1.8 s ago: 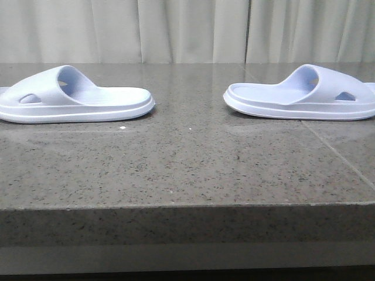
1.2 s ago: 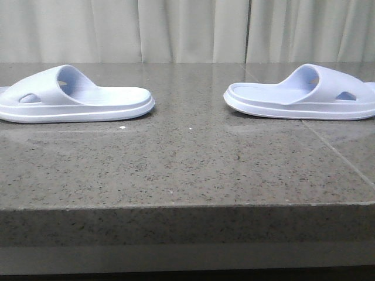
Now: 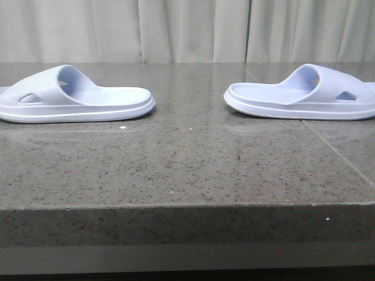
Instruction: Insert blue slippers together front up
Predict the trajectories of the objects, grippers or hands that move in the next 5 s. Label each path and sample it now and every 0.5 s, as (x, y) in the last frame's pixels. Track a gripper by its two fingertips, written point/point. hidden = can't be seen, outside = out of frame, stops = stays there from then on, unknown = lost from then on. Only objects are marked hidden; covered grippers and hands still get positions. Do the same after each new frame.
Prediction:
pale blue slipper: (73, 100) (73, 100) (73, 100) (73, 100) (73, 100) (73, 100) (81, 100) (94, 100) (97, 100) (83, 72) (94, 33)
left gripper: outside outside outside outside (2, 81)/(0, 105) (6, 87)/(0, 105) (27, 84)/(11, 103) (43, 83)/(28, 103) (39, 86)/(32, 102) (28, 21)/(16, 35) outside

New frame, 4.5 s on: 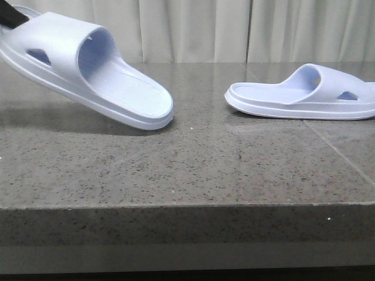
pale blue slipper: (83, 72) (94, 33) (94, 34) (94, 35) (94, 36) (94, 36) (94, 36) (94, 36) (94, 36) (94, 36) (129, 31)
pale blue slipper: (305, 97) (305, 97) (305, 97) (305, 97) (305, 97) (305, 97) (304, 97) (302, 97) (311, 61) (323, 7) (294, 3)
right gripper: outside outside outside outside (374, 70)/(374, 104) (368, 76)/(374, 104) (364, 82)/(374, 103) (363, 84)/(374, 101) outside outside outside

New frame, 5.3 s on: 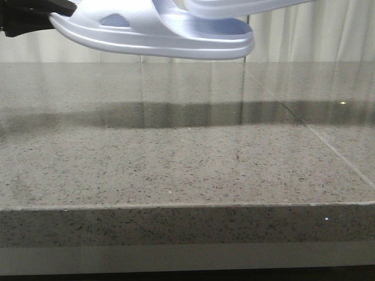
pale blue slipper: (151, 28) (137, 43) (123, 57) (119, 62) (125, 56) (138, 52) (139, 50) (181, 79) (168, 93) (166, 104) (166, 104)
pale blue slipper: (275, 0) (231, 20) (186, 41) (177, 47) (187, 43) (207, 41) (209, 37) (250, 67) (225, 70) (214, 77) (214, 77)
left gripper: (76, 9)/(66, 25) (72, 17)/(60, 30) (67, 24)/(55, 36) (65, 27)/(53, 39) (68, 24)/(57, 36) (79, 18)/(66, 31) (79, 18)/(66, 31) (123, 45)/(111, 55) (109, 68)/(95, 81) (105, 61)/(77, 92) outside
right gripper: outside outside (244, 24)/(258, 36) (236, 36)/(250, 48) (246, 31)/(259, 52) (316, 18)/(347, 48) outside outside outside outside outside

